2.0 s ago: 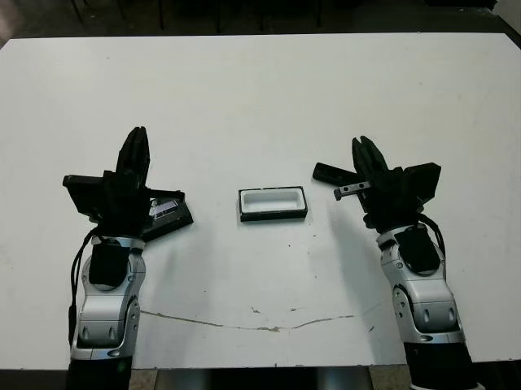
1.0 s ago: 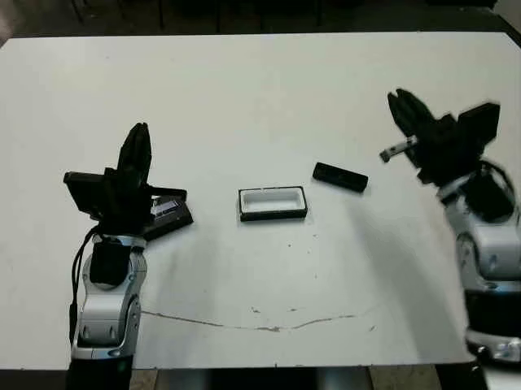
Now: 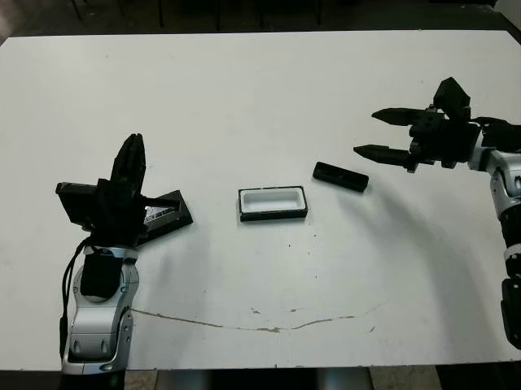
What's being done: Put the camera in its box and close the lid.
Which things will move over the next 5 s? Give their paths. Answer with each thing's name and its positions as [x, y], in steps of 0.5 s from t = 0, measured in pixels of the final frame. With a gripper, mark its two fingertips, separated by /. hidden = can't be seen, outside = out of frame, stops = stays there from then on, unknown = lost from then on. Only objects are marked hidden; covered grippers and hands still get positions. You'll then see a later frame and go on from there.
small black camera: [340, 177] [340, 177] [340, 177] [340, 177] [343, 177] [346, 177] [350, 176] [333, 165] [302, 147] [285, 168] [283, 187]
left gripper: [133, 134]/[140, 134] [133, 136]/[139, 136] [133, 138]/[140, 138] [133, 139]/[140, 139] [133, 139]/[140, 139] [133, 139]/[140, 139] [133, 140]/[139, 140] [135, 140]/[141, 140] [138, 140]/[145, 140] [139, 143]/[146, 143] [141, 144]/[147, 144]
right gripper: [353, 149]/[371, 115] [348, 161]/[371, 116] [341, 175]/[363, 133] [334, 189]/[354, 151] [333, 193]/[350, 160] [337, 189]/[349, 164] [340, 185]/[348, 167] [325, 174]/[328, 157] [297, 158]/[296, 137] [282, 178]/[280, 158] [281, 195]/[279, 175]

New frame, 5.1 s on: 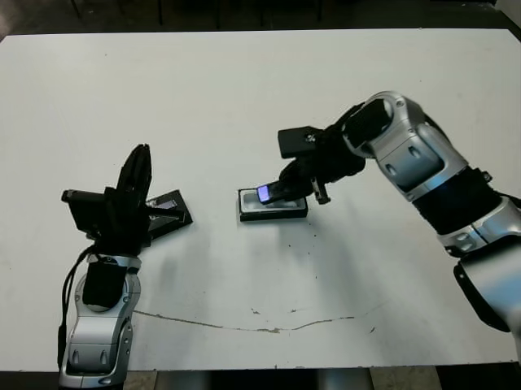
small black camera: [283, 190] [278, 197] [274, 199] [271, 200] [268, 199] [268, 195] [268, 180] [268, 171] stops
left gripper: [141, 145]/[147, 145] [142, 145]/[149, 145] [147, 148]/[153, 148] [149, 151]/[155, 151] [148, 155]/[155, 155] [148, 155]/[155, 155] stops
right gripper: [282, 198]/[279, 178] [278, 204]/[274, 184] [274, 206]/[271, 186] [270, 207]/[268, 187] [267, 206]/[264, 186] [270, 203]/[262, 174] [275, 187]/[269, 134] [276, 164]/[278, 103] [275, 143]/[290, 81] [291, 164]/[307, 110] [293, 181]/[306, 130]

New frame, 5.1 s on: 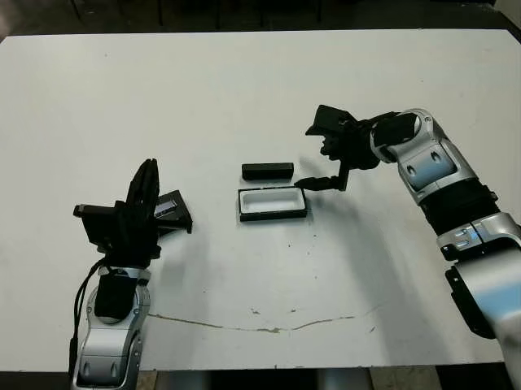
small black camera: [268, 171] [268, 171] [264, 170] [262, 166] [269, 137] [276, 134] [273, 176] [281, 152] [286, 165] [290, 175] [294, 184]
right gripper: [293, 184]/[305, 134] [291, 183]/[302, 135] [278, 178]/[284, 153] [273, 173]/[276, 158] [281, 149]/[286, 132] [295, 142]/[301, 124] [298, 171]/[299, 159] [301, 152]/[303, 138] [304, 162]/[306, 150] [306, 172]/[308, 160] [308, 180]/[309, 168]

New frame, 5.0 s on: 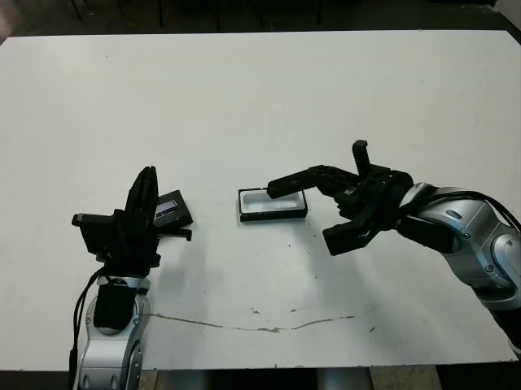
small black camera: [294, 184] [294, 187] [293, 192] [289, 194] [284, 196] [277, 197] [271, 197] [273, 197] stops
left gripper: [147, 167]/[154, 167] [147, 167]/[154, 167] [147, 167]/[154, 167] [148, 169]/[155, 169] [149, 171]/[155, 171] [149, 171]/[155, 171] [148, 172]/[155, 172] [148, 173]/[155, 173] [147, 173]/[155, 173] [140, 171]/[147, 171] [127, 167]/[134, 167]
right gripper: [308, 180]/[309, 168] [307, 184]/[309, 171] [306, 189]/[307, 177] [301, 194]/[300, 182] [294, 198]/[292, 187] [287, 199]/[285, 189] [282, 199]/[279, 188] [287, 196]/[286, 183] [306, 190]/[288, 169] [333, 165]/[332, 137] [361, 130]/[404, 97]

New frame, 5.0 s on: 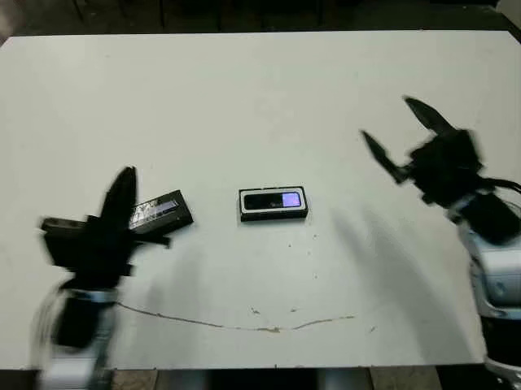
black box lid: [151, 220] [151, 220] [151, 220] [151, 220] [151, 220] [151, 220] [151, 220] [155, 199] [169, 174] [209, 168] [235, 181]
left gripper: [127, 167]/[134, 167] [108, 131]/[125, 153] [142, 150]/[156, 196] [148, 174]/[158, 227] [144, 189]/[156, 238] [139, 197]/[154, 242] [135, 208]/[151, 247] [138, 191]/[158, 221] [151, 170]/[174, 196] [191, 159]/[209, 190] [217, 171]/[232, 202]
right gripper: [361, 130]/[404, 97] [399, 141]/[417, 131] [400, 136]/[408, 132] [400, 135]/[408, 131] [401, 136]/[409, 132] [400, 136]/[408, 132] [399, 137]/[407, 132] [392, 142]/[400, 137] [379, 153]/[387, 148] [355, 175]/[362, 171] [363, 173]/[370, 170]

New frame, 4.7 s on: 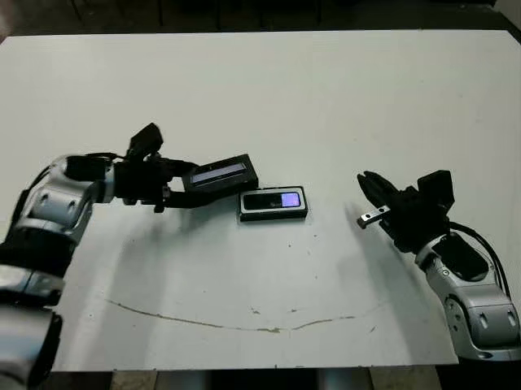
black box lid: [220, 178] [246, 184] [252, 197] [263, 197] [273, 198] [281, 201] [280, 202] [274, 202] stops
left gripper: [200, 167]/[217, 197] [228, 174]/[242, 205] [234, 184]/[239, 219] [246, 186]/[254, 220] [257, 187]/[266, 221] [265, 186]/[271, 222] [272, 186]/[273, 227] [259, 183]/[259, 232] [202, 175]/[211, 224] [179, 162]/[202, 206] [242, 122]/[276, 142]
right gripper: [357, 175]/[365, 171] [367, 172]/[374, 169] [373, 175]/[380, 171] [375, 174]/[382, 170] [375, 174]/[383, 170] [376, 177]/[383, 174] [376, 181]/[383, 178] [372, 180]/[379, 176] [368, 179]/[375, 175] [365, 176]/[372, 173] [361, 170]/[368, 167]

